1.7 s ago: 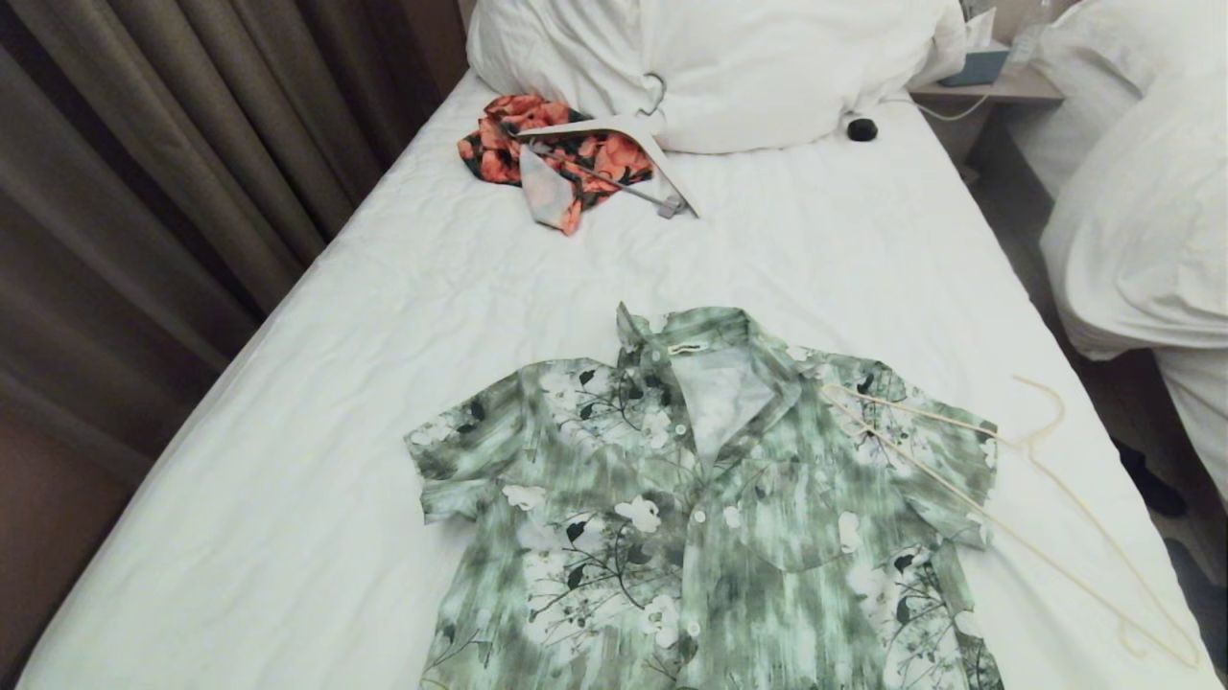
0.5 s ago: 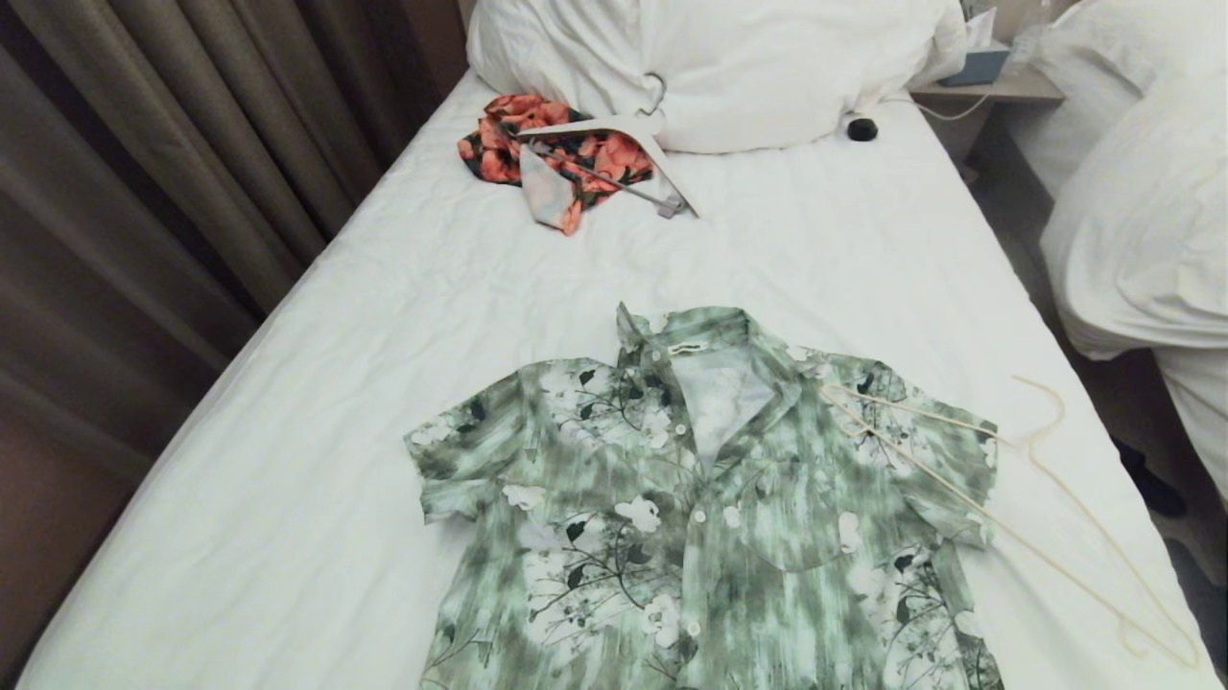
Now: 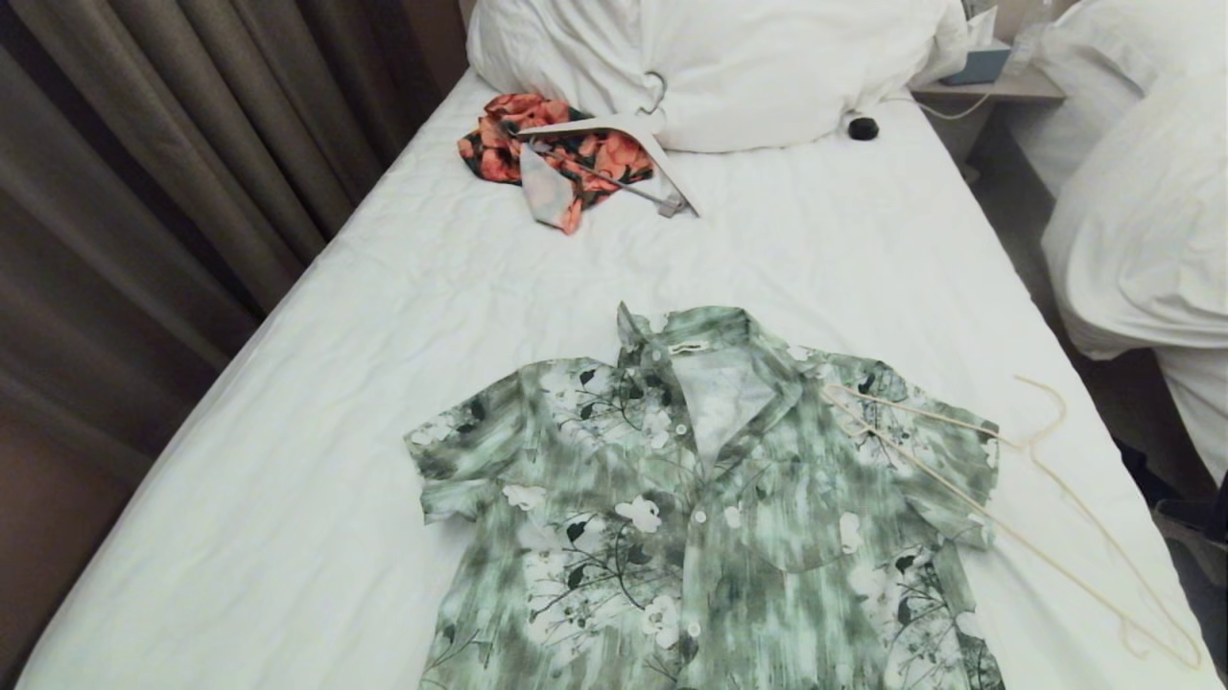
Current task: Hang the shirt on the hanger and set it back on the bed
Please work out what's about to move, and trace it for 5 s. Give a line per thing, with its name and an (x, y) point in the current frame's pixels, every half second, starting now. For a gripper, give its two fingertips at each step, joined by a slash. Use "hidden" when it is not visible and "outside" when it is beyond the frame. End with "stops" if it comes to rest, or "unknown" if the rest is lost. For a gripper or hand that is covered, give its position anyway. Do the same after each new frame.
thin cream wire hanger: (1028, 498) (1028, 498) (1028, 498) (1028, 498) (1028, 498) (1028, 498) (1028, 498) (1028, 498) (1028, 498) (1033, 489) (1055, 469)
robot's right gripper: (1149, 502)/(1151, 503) (1123, 538)/(1124, 539) (1130, 534)/(1130, 534) (1136, 518)/(1145, 530) (1116, 504)/(1128, 535) (1099, 485)/(1100, 525) (1071, 473)/(1064, 515) (1048, 473)/(1041, 509) (1029, 472)/(1022, 504) (1022, 477)/(1018, 498) (1042, 471)/(1041, 472)

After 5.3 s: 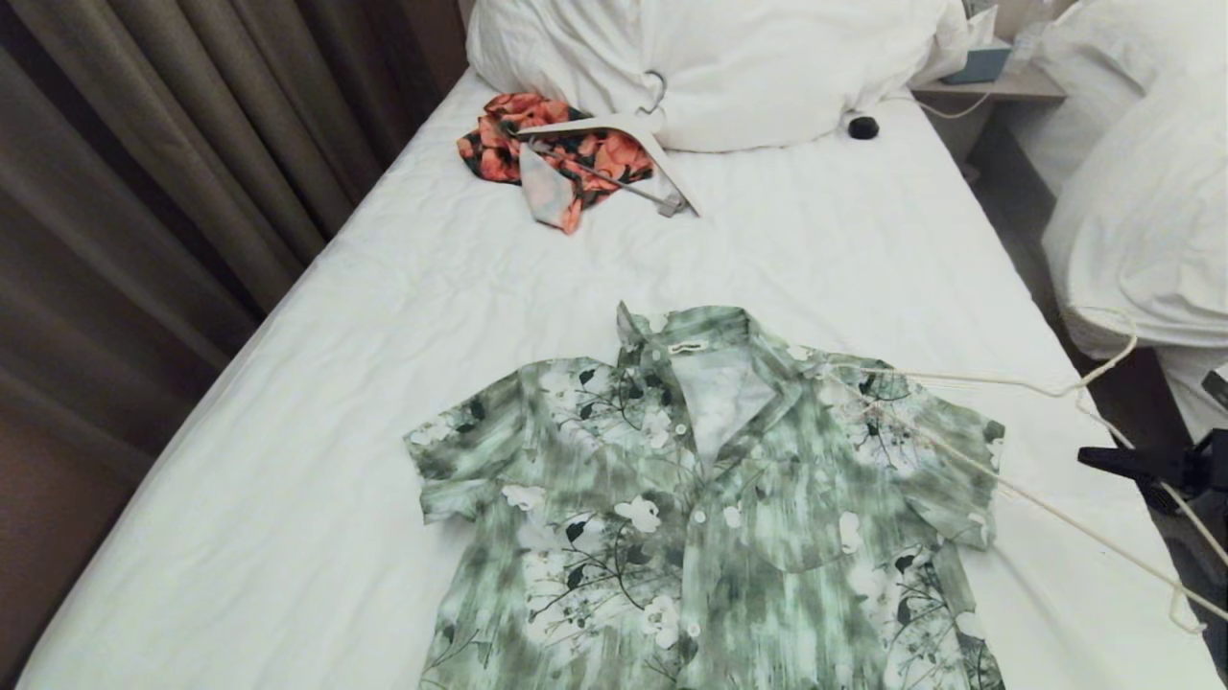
thin cream wire hanger: (1067, 458) (1091, 401) (1055, 381) (1041, 374) (1033, 367) (1066, 359) (1082, 353) (1085, 322) (1069, 326) (1058, 339) (1055, 342)
robot's left gripper: outside outside outside outside outside outside (109, 677)/(111, 678) (345, 516)/(346, 516) (575, 412)/(576, 412) (635, 396)/(662, 402) (618, 372)/(677, 384)
robot's right gripper: (1068, 449)/(1068, 451) (1097, 402)/(1096, 402) (1063, 383)/(1062, 381) (1024, 379)/(1023, 376) (1047, 367)/(1046, 364) (1085, 361)/(1084, 357) (1098, 354)/(1097, 351) (1099, 322)/(1098, 319) (1083, 325)/(1082, 323) (1070, 334)/(1069, 332) (1066, 335)/(1065, 332)

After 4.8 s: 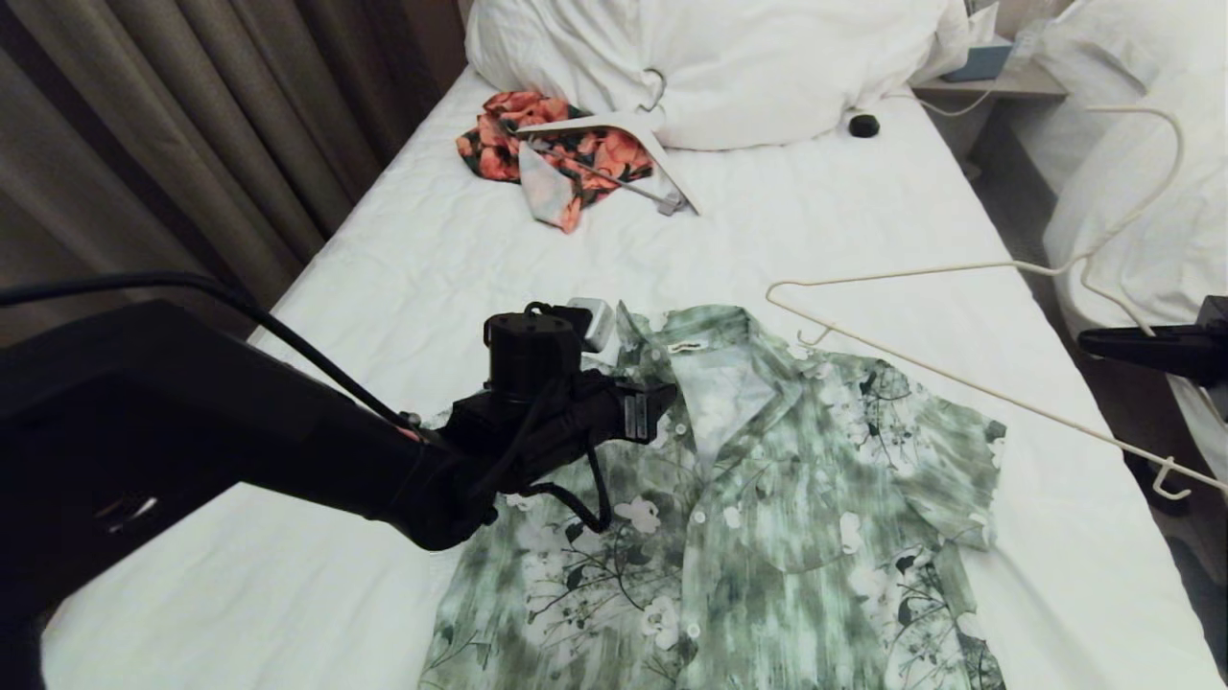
green floral shirt: (706, 514) (706, 514) (706, 514) (706, 511) (706, 503) (706, 493) (713, 489) (724, 488) (736, 487) stops
thin cream wire hanger: (1055, 341) (1054, 343) (1052, 346) (1043, 350) (969, 363) (882, 368) (809, 362) (785, 360) (779, 360) stops
robot's left gripper: (625, 381)/(675, 390) (616, 367)/(683, 383) (602, 350)/(673, 365) (615, 350)/(647, 356) (610, 326)/(613, 327) (611, 292)/(614, 293) (682, 273)/(686, 274) (766, 275)/(771, 276) (836, 295)/(841, 296) (878, 293)/(884, 294) (847, 317)/(924, 344)
robot's right gripper: (1067, 335)/(1066, 332) (1065, 336)/(1065, 334) (1063, 340)/(1062, 337) (1056, 343)/(1055, 341) (991, 359)/(991, 357) (914, 373)/(913, 371) (838, 362)/(838, 359) (809, 362)/(809, 359) (810, 356)/(809, 353) (792, 367)/(791, 364) (787, 366)/(786, 363)

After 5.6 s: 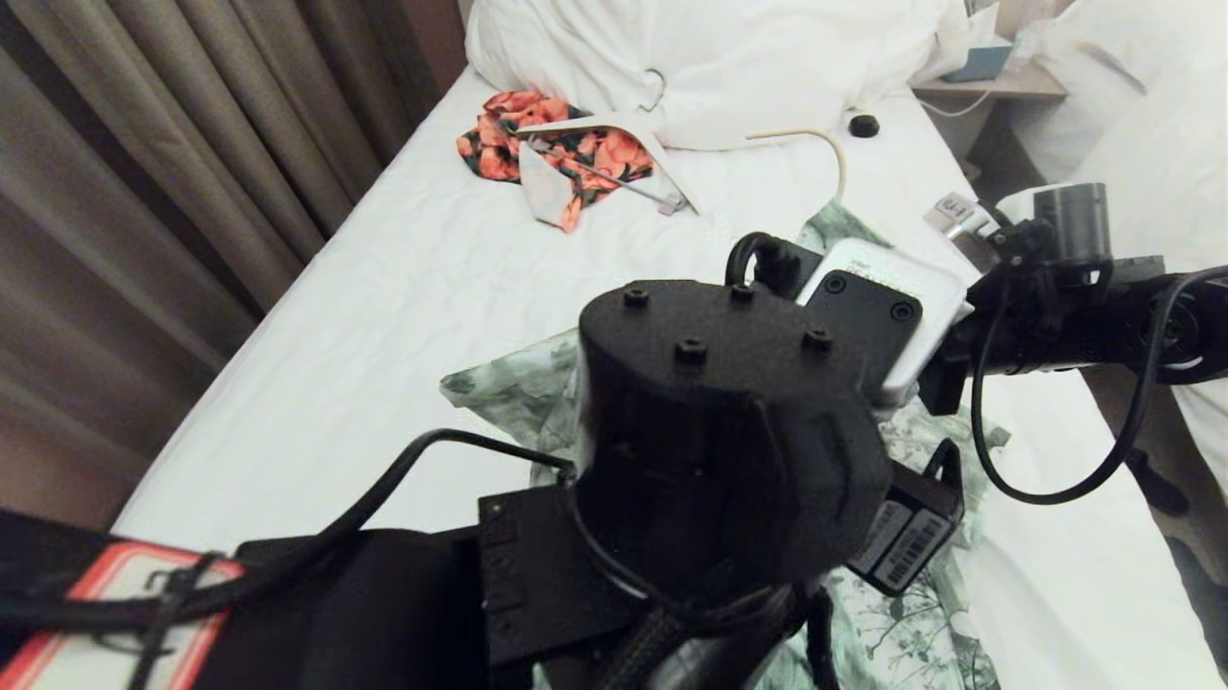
green floral shirt: (735, 493) (726, 489) (685, 484) (651, 483) (622, 500) (619, 505) (626, 515) (643, 525) (655, 531) stops
thin cream wire hanger: (771, 351) (752, 342) (690, 358) (649, 366) (611, 388) (609, 396) (613, 410) (615, 439) (619, 452) stops
robot's left gripper: (799, 369)/(937, 446) (716, 410)/(809, 468) (430, 396)/(433, 397) (124, 418)/(151, 444) (249, 371)/(331, 470) (417, 333)/(528, 428) (509, 356)/(622, 454) (575, 397)/(627, 445) (603, 435)/(611, 443) stops
robot's right gripper: (789, 355)/(788, 351) (777, 348)/(775, 345) (715, 375)/(713, 371) (683, 391)/(681, 387) (650, 423)/(648, 417) (651, 434)/(648, 428) (656, 440)/(653, 434) (668, 432)/(666, 426) (689, 418)/(687, 412) (685, 403)/(683, 397) (696, 434)/(675, 382)

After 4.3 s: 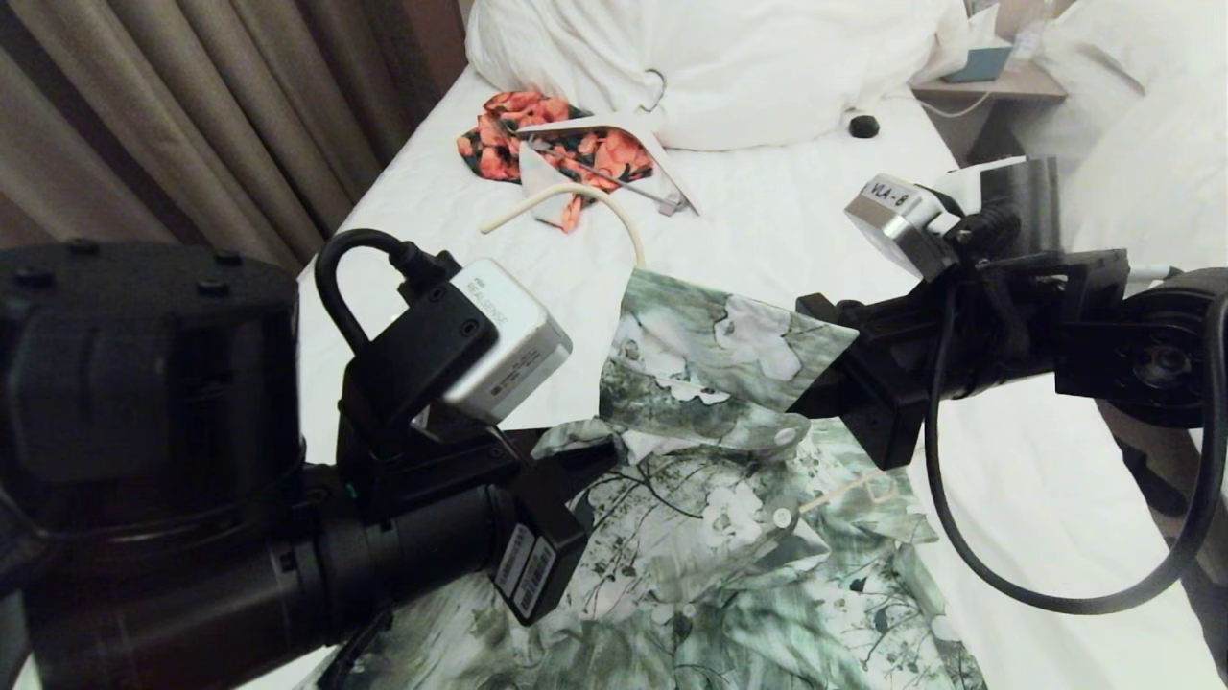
green floral shirt: (662, 533) (661, 533) (660, 527) (659, 519) (658, 511) (650, 492) (641, 471) (628, 458) (616, 445) stops
thin cream wire hanger: (622, 456) (619, 456) (618, 445) (618, 428) (618, 411) (609, 374) (599, 333) (582, 311) (566, 289) (563, 294) (561, 299)
robot's left gripper: (603, 438)/(610, 445) (602, 439)/(608, 446) (599, 412)/(607, 418) (597, 389)/(604, 395) (606, 391)/(613, 397) (604, 382)/(611, 388) (599, 324)/(607, 330) (585, 293)/(594, 298) (574, 286)/(583, 290) (576, 281)/(584, 286) (571, 274)/(579, 279)
robot's right gripper: (688, 407)/(686, 401) (688, 423)/(677, 394) (730, 437)/(711, 367) (840, 423)/(828, 357) (889, 256)/(901, 255) (904, 330)/(925, 329) (879, 414)/(880, 414) (774, 395)/(775, 395) (755, 404)/(785, 403) (701, 392)/(753, 388) (721, 395)/(726, 395)

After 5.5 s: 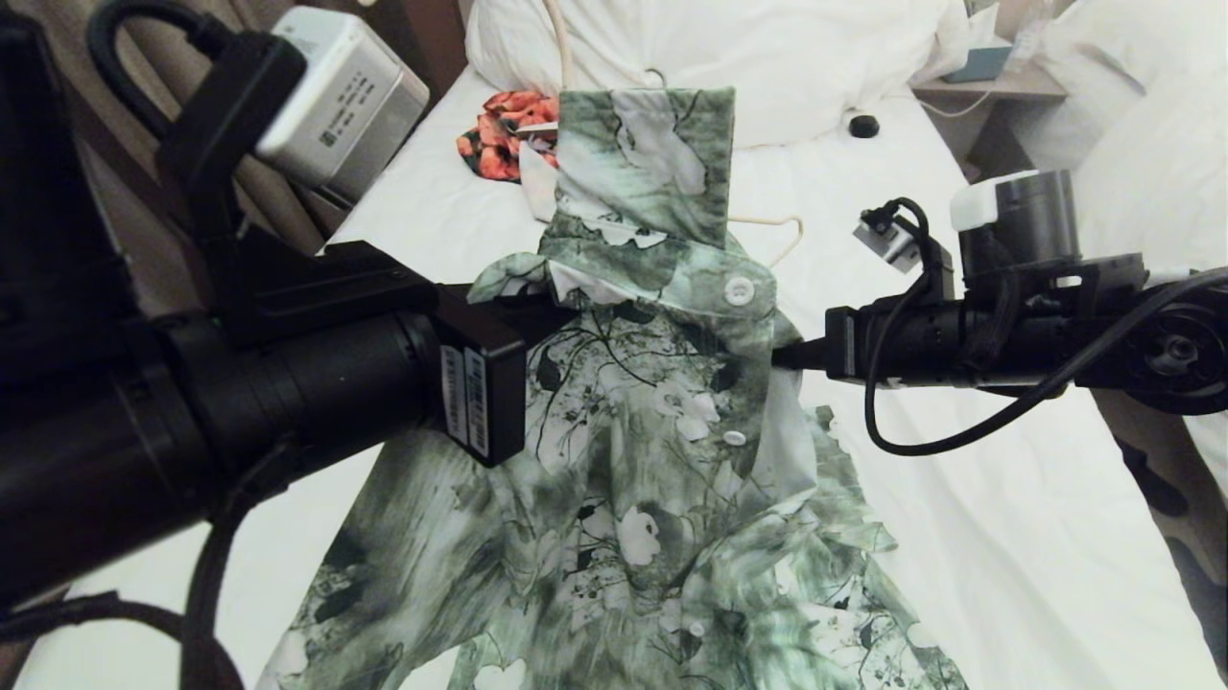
green floral shirt: (608, 454) (626, 484) (619, 484) (592, 469) (574, 452) (573, 450) (598, 481) (625, 495) (657, 494) (718, 433) (729, 397)
thin cream wire hanger: (558, 303) (565, 344) (538, 345) (502, 317) (497, 286) (511, 288) (528, 348) (546, 387) (574, 402) (643, 319) (677, 268)
robot's left gripper: (563, 292)/(571, 297) (571, 330)/(579, 334) (557, 372)/(564, 376) (505, 326)/(513, 330) (500, 252)/(508, 255) (517, 289)/(525, 292) (529, 327)/(537, 331) (534, 409)/(541, 414) (569, 402)/(577, 406) (645, 320)/(653, 323) (689, 267)/(698, 268)
robot's right gripper: (759, 356)/(760, 356) (789, 337)/(790, 338) (808, 325)/(809, 326) (817, 316)/(818, 316) (784, 338)/(785, 338) (781, 316)/(782, 316) (789, 309)/(789, 309) (796, 298)/(797, 299) (801, 265)/(802, 266) (818, 186)/(819, 187) (789, 176)/(790, 177)

